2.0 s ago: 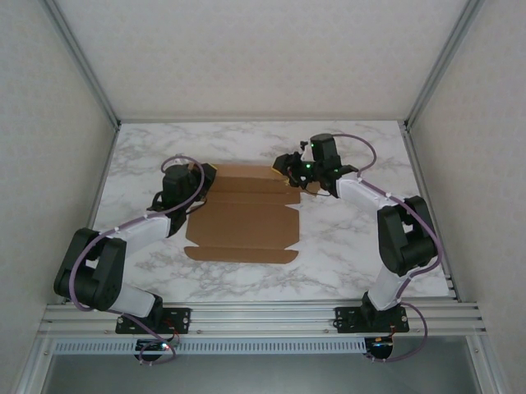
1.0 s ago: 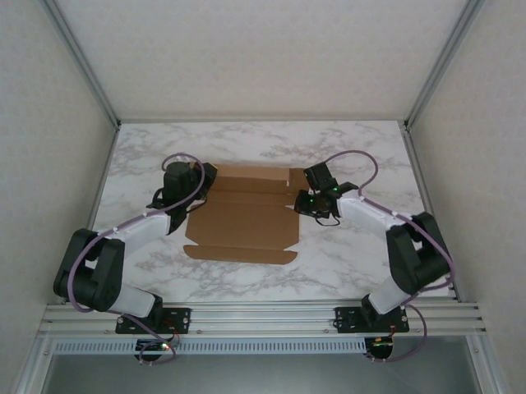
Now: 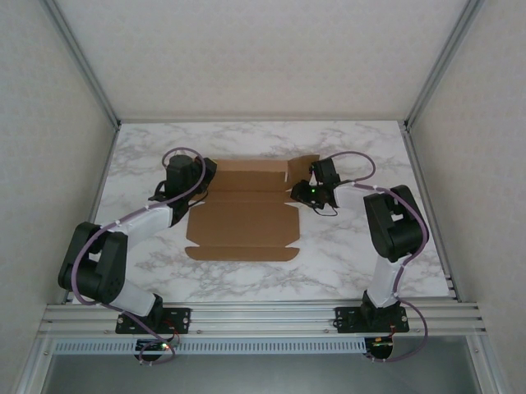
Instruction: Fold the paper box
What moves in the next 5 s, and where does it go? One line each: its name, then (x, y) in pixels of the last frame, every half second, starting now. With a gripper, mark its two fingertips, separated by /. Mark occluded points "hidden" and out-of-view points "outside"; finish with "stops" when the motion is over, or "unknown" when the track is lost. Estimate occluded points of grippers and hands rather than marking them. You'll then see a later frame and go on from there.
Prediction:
robot's right gripper: (293, 195)/(299, 198) (297, 197)/(305, 200) (287, 191)/(295, 195) (280, 190)/(287, 194) (274, 192)/(282, 196) (294, 179)/(302, 181) (315, 164)/(332, 162) (307, 165)/(321, 157) (307, 174)/(319, 168) (308, 174)/(309, 174) (305, 178)/(306, 178)

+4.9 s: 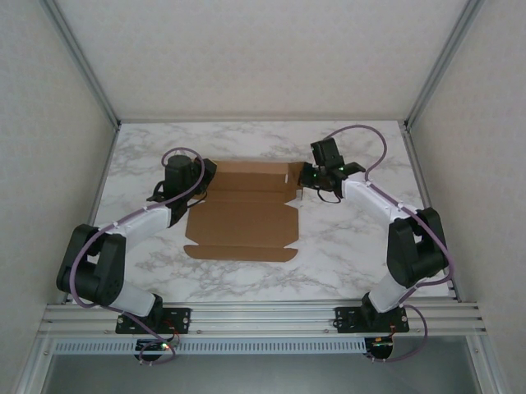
brown cardboard box: (243, 209) (242, 212) (240, 215) (238, 217) stops
robot's left gripper: (213, 165)/(213, 164) (212, 165)/(212, 164) (211, 165)/(211, 164) (212, 166)/(212, 166) (209, 173)/(209, 173) stops
robot's right gripper: (306, 178)/(306, 178) (304, 183)/(304, 183) (294, 189)/(295, 190) (277, 196)/(280, 197) (269, 207)/(279, 209) (269, 208)/(284, 205) (287, 203)/(302, 192) (288, 204)/(300, 191) (279, 197)/(291, 184) (276, 202)/(290, 187) (274, 196)/(287, 184)

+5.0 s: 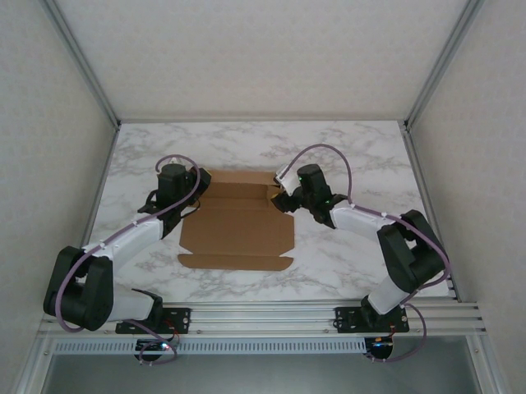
brown cardboard box: (235, 219) (235, 219) (236, 217) (236, 216) (235, 215) (235, 214) (235, 214) (235, 214) (235, 212) (237, 210) (245, 204)
robot's left gripper: (206, 174)/(206, 173) (205, 175)/(206, 174) (203, 177)/(203, 176) (201, 174)/(201, 174) (202, 174)/(202, 174) (203, 175)/(203, 174) (203, 175)/(203, 174) (203, 175)/(203, 174) (203, 175)/(203, 174) (201, 173)/(202, 173) (199, 185)/(211, 172)
robot's right gripper: (274, 196)/(287, 184) (278, 193)/(286, 186) (279, 186)/(284, 183) (279, 176)/(282, 175) (279, 180)/(282, 180) (276, 187)/(296, 182) (279, 191)/(299, 183) (276, 190)/(291, 184) (279, 183)/(282, 181) (280, 180)/(282, 180) (297, 179)/(298, 179)

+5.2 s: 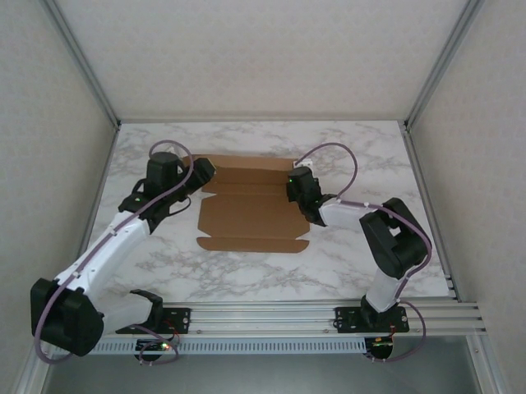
robot's left gripper: (194, 176)/(209, 165) (203, 160)/(217, 153) (211, 159)/(222, 154) (215, 167)/(222, 163) (220, 168)/(222, 164) (223, 165)/(223, 164) (223, 166)/(223, 166) (224, 170)/(223, 163) (199, 158)/(205, 152) (208, 192)/(213, 189) (204, 189)/(215, 184)

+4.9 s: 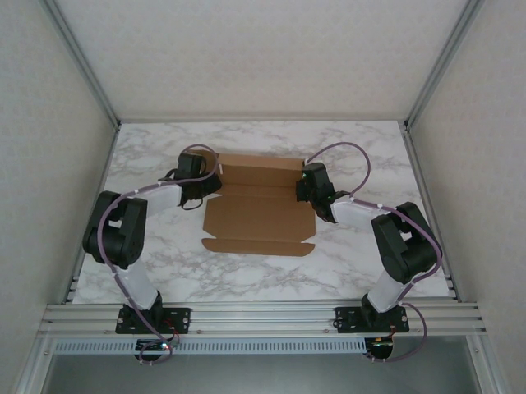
brown cardboard box: (256, 202) (256, 201) (256, 201) (256, 201) (256, 201) (258, 203) (258, 204) (259, 205) (261, 207) (265, 209) (269, 212)
robot's left gripper: (205, 188)/(216, 182) (206, 188)/(216, 184) (213, 185)/(220, 183) (226, 186)/(233, 184) (223, 186)/(231, 183) (192, 169)/(198, 166) (157, 159)/(164, 152) (187, 167)/(193, 160) (203, 176)/(211, 171) (206, 183)/(214, 178) (204, 189)/(215, 184)

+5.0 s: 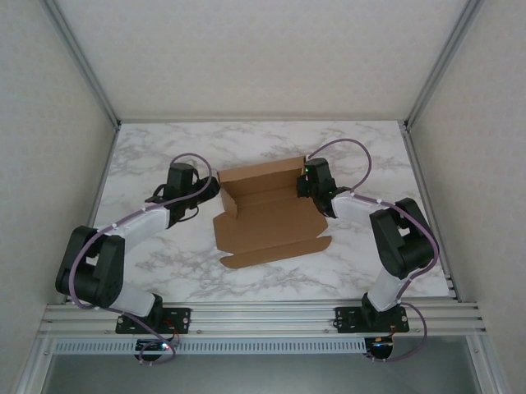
brown cardboard box: (269, 212) (266, 208) (263, 204) (261, 201) (261, 203) (261, 203) (259, 202) stops
robot's left gripper: (204, 189)/(215, 184) (200, 197)/(212, 192) (203, 183)/(217, 180) (204, 175)/(221, 175) (215, 177)/(230, 182) (210, 172)/(226, 176) (210, 166)/(221, 168) (215, 166)/(218, 166) (214, 168)/(215, 167) (213, 168)/(216, 167) (200, 177)/(216, 175)

